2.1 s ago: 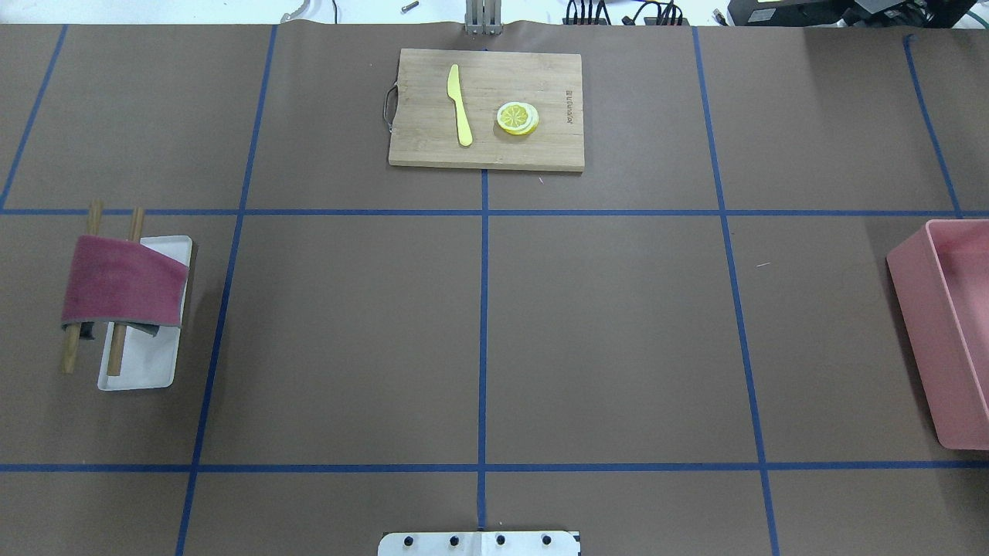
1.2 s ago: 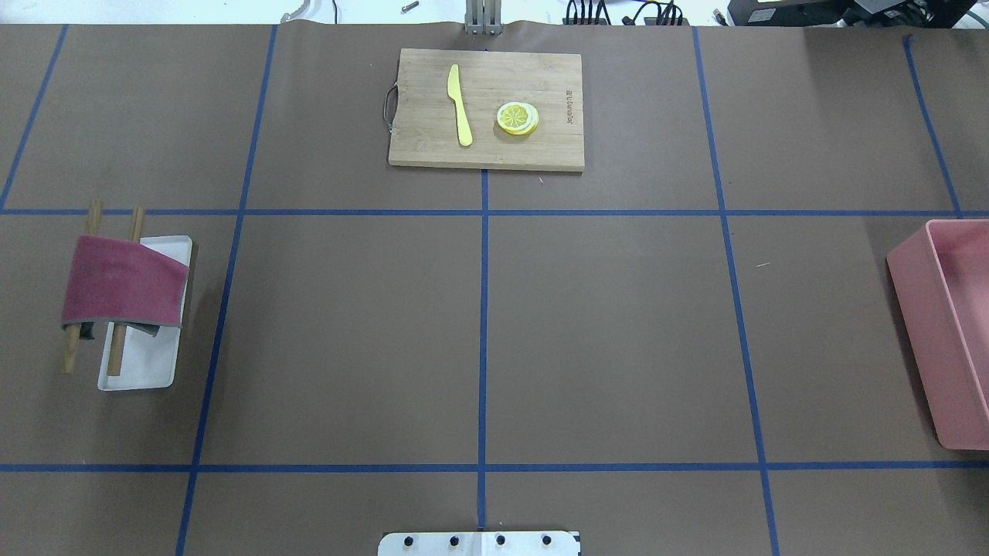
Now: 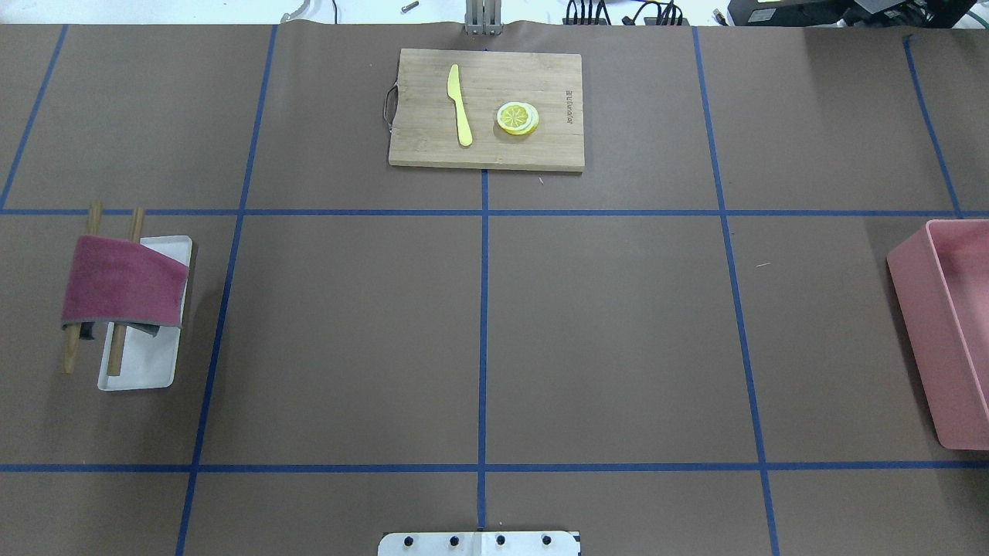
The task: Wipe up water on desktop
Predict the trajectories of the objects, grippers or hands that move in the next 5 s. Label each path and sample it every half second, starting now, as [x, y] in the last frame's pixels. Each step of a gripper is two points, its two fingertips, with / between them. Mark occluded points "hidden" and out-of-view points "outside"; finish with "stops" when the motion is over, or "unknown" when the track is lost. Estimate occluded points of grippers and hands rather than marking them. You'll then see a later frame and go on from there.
pink cloth: [124, 284] [124, 284] [124, 284] [124, 284] [124, 284] [126, 284] [131, 282] [130, 274] [185, 251] [382, 231] [521, 231]
robot's left gripper: outside outside outside/[26, 214] [24, 248]/[81, 239] [39, 256]/[93, 248] [67, 260]/[102, 254] [88, 259]/[91, 258] [96, 251]/[98, 251] [176, 198]/[178, 197] [375, 206]/[378, 205] [536, 194]/[538, 193]

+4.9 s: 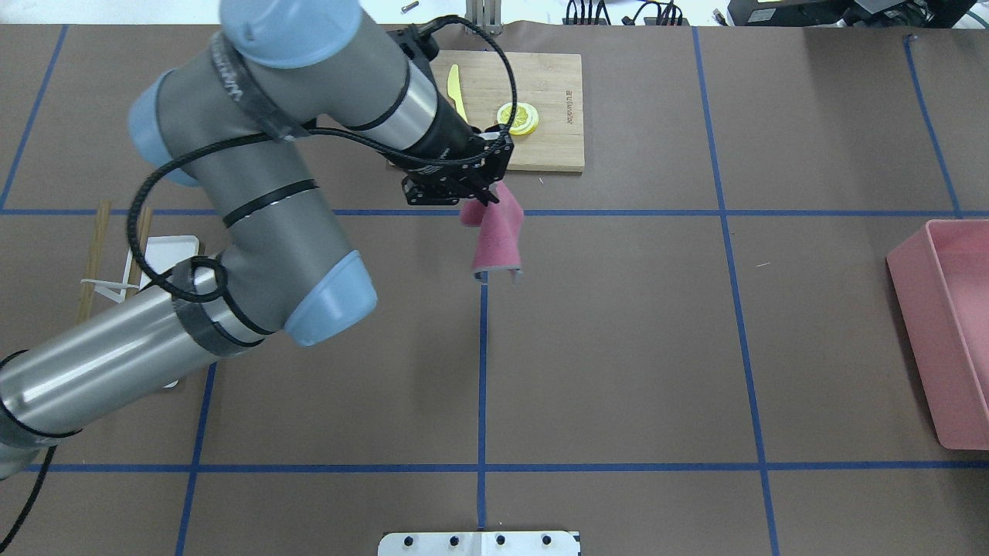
pink cloth: [494, 232] [586, 231] [634, 228] [655, 225] [675, 222] [692, 221] [705, 222] [701, 220] [696, 216] [613, 292] [546, 354]
robot's left gripper: [494, 197]/[497, 196] [600, 186]/[602, 184] [647, 183]/[650, 181] [655, 164]/[657, 162] [671, 172]/[673, 170] [692, 184]/[694, 182] [697, 184]/[699, 182] [699, 183]/[701, 181] [631, 175]/[667, 135] [464, 146]/[517, 72] [412, 144]/[464, 69]
robot's right gripper: outside [924, 220]/[949, 196] [817, 223]/[843, 192] [718, 241]/[751, 207] [697, 241]/[732, 206] [696, 235]/[732, 201] [699, 233]/[724, 211] [710, 224]/[712, 222] [702, 233]/[704, 231] [612, 309]/[615, 309] [535, 380]/[538, 380]

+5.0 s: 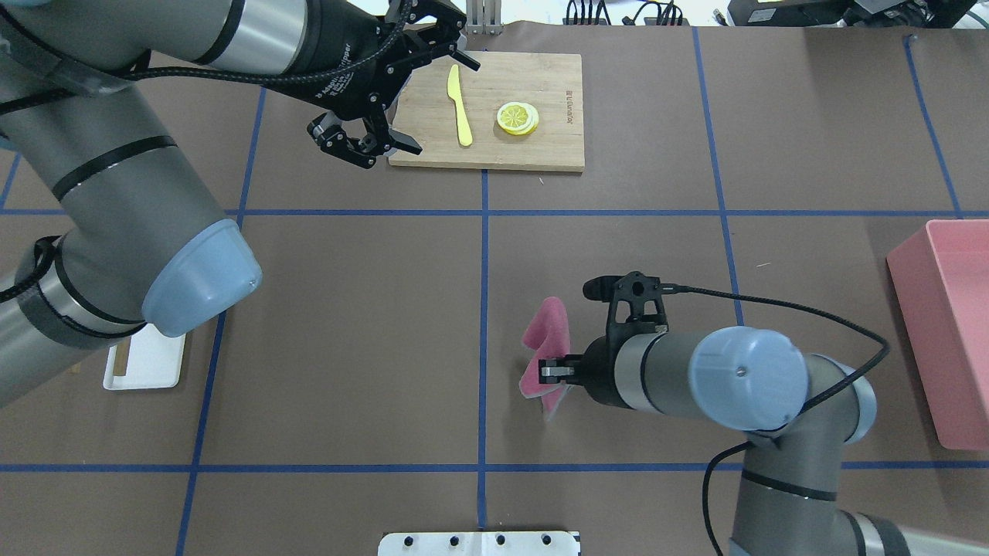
pink cloth: [546, 354] [598, 345] [671, 339] [600, 348] [553, 355] [684, 341] [869, 300] hidden hidden [983, 340] [983, 340]
robot's left gripper: [412, 144]/[464, 68] [387, 158]/[438, 83] [373, 150]/[423, 73] [333, 112]/[382, 32] [308, 101]/[358, 23] [301, 105]/[351, 29] [297, 109]/[346, 33] [287, 113]/[336, 40] [274, 110]/[324, 39] [192, 97]/[245, 42] outside/[33, 111]
robot's right gripper: [535, 380]/[538, 379] [587, 361]/[591, 361] [691, 349]/[694, 348] [592, 356]/[595, 356] [550, 355]/[553, 355] [703, 348]/[707, 348] [888, 303]/[891, 303] outside outside outside outside

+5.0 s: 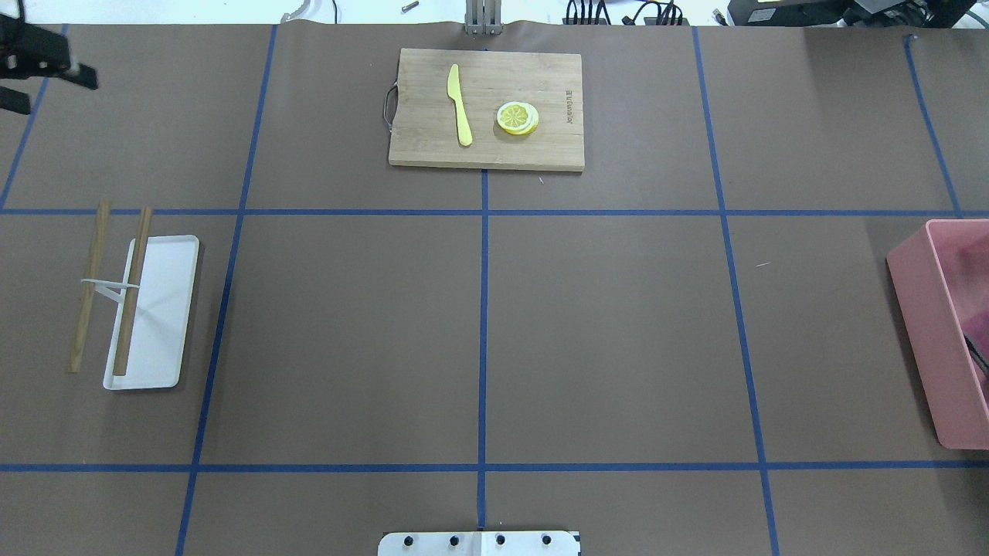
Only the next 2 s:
robot's left gripper: outside/[37, 110] outside outside outside outside

